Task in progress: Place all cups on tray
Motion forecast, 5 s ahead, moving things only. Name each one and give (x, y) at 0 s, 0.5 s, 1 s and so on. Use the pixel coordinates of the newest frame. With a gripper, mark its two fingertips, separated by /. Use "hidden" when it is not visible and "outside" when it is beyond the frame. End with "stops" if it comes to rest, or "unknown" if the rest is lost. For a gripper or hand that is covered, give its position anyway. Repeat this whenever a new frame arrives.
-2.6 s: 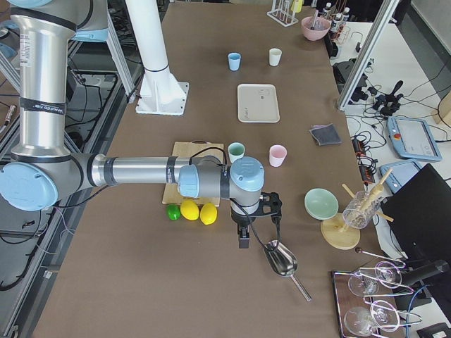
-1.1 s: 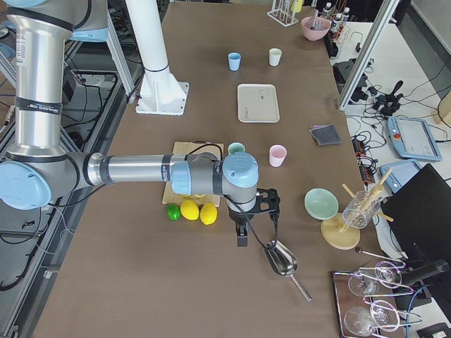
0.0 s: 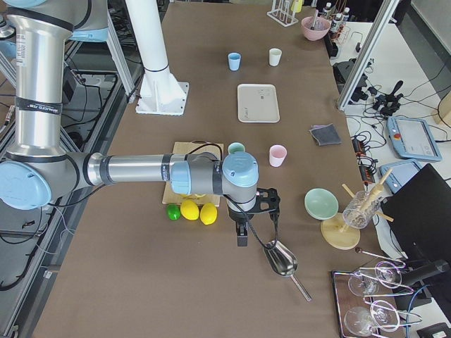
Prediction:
robot's left gripper: outside outside outside outside outside outside outside/(266, 2) (266, 4)/(265, 9) (265, 9)/(265, 14) stops
robot's right gripper: (242, 216)/(243, 241) (242, 216)/(243, 241) (242, 216)/(243, 242) (246, 214)/(248, 239) (250, 209)/(253, 234) (253, 198)/(256, 223) (256, 176)/(259, 199) (254, 156)/(256, 176) (251, 135)/(252, 153) (245, 124)/(244, 139) (241, 134)/(241, 150)

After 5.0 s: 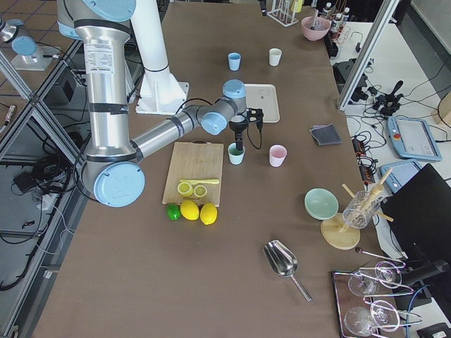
green cup: (236, 154) (236, 154) (237, 152) (239, 146) (244, 137) (252, 124) (261, 110) (268, 100) (267, 101) (261, 103) (259, 104)
robot's left gripper: (265, 10)/(264, 15) (264, 12)/(263, 17) (263, 13)/(262, 18) (263, 13)/(262, 18) (264, 14)/(263, 19) (261, 26)/(260, 31) (250, 39)/(249, 44) (243, 45)/(241, 50) (238, 49)/(235, 54) (236, 52)/(234, 56) (235, 55)/(235, 56)
robot's right gripper: (241, 134)/(241, 149) (240, 144)/(240, 159) (241, 149)/(240, 162) (241, 151)/(241, 152) (247, 133)/(247, 133) (255, 115)/(255, 116) (264, 106)/(264, 107) (271, 101)/(271, 101) (269, 102)/(269, 102) (262, 104)/(262, 104) (259, 104)/(259, 105)

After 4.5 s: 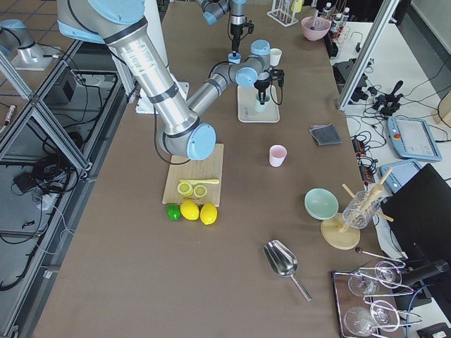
blue cup: (234, 61) (237, 61) (240, 61) (243, 61) hidden hidden (249, 85) stops
robot's left gripper: (236, 52)/(234, 56) (235, 55)/(235, 56) (236, 55)/(236, 55) (245, 56)/(245, 56) (254, 65)/(254, 65) (254, 72)/(254, 73) (250, 78)/(250, 78) (250, 75)/(249, 78) (252, 67)/(251, 72) (254, 62)/(253, 68) (256, 56)/(256, 62)
robot's right gripper: (262, 104)/(262, 104) (258, 104)/(258, 105) (258, 99)/(258, 107) (263, 92)/(263, 105) (276, 95)/(276, 109) (293, 110)/(294, 124) (300, 124)/(301, 139) (299, 136)/(300, 151) (294, 146)/(295, 163) (281, 151)/(282, 167) (276, 155)/(277, 170)

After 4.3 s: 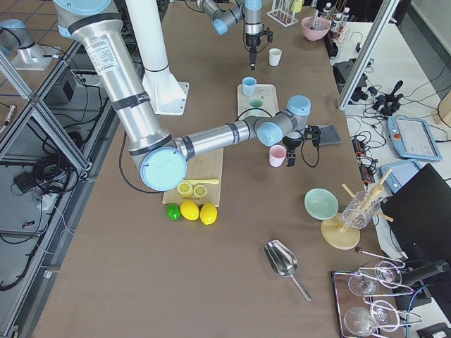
pink cup: (278, 156) (278, 153) (279, 151) (279, 149) (285, 131) (285, 120) (282, 113) (280, 105) (277, 100) stops
robot's left gripper: (253, 64)/(253, 70) (253, 59)/(253, 65) (262, 49)/(261, 55) (269, 37)/(268, 44) (273, 33)/(269, 40) (278, 38)/(275, 45) (282, 39)/(279, 46) (282, 41)/(280, 48) (279, 46)/(277, 53) (278, 53)/(278, 54) (281, 51)/(281, 52)
robot's right gripper: (287, 149)/(288, 165) (277, 153)/(278, 169) (275, 157)/(276, 168) (279, 155)/(279, 155) (286, 137)/(286, 137) (289, 120)/(289, 120) (287, 113)/(287, 113) (280, 109)/(280, 110) (276, 104)/(276, 104) stops

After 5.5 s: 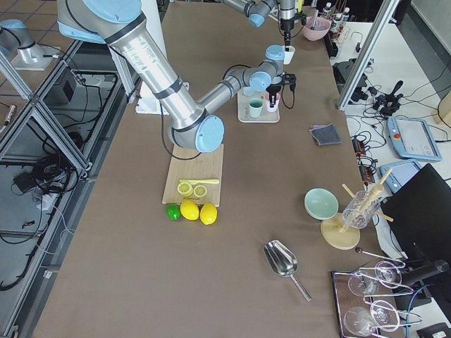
cream cup: (288, 55) hidden hidden hidden hidden (263, 88) hidden hidden hidden hidden (263, 88)
robot's left gripper: (287, 51)/(287, 51) (284, 53)/(284, 53) (279, 58)/(280, 59) (270, 72)/(270, 72) (264, 81)/(264, 82) (263, 82)/(263, 83) (267, 76)/(268, 81) (280, 57)/(281, 65) (283, 35)/(282, 42) (277, 18)/(276, 25) (273, 9)/(271, 16)
robot's right gripper: (272, 107)/(272, 107) (272, 110)/(272, 111) (274, 105)/(274, 111) (286, 92)/(285, 106) (293, 93)/(293, 108) (294, 95)/(293, 110) (293, 99)/(292, 114) (288, 113)/(288, 128) (277, 131)/(276, 148) (281, 137)/(281, 155) (288, 146)/(289, 164)

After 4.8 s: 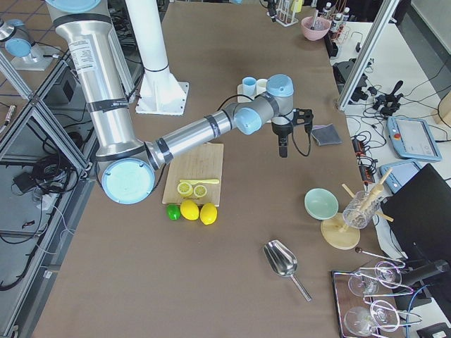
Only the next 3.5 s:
robot's left gripper: (275, 13)/(273, 19) (267, 2)/(264, 9) outside/(257, 5) outside stops
robot's right gripper: (286, 140)/(286, 158) (282, 176)/(289, 197) (265, 214)/(270, 239) (256, 216)/(259, 242) (258, 207)/(262, 232) (259, 200)/(263, 223) stops

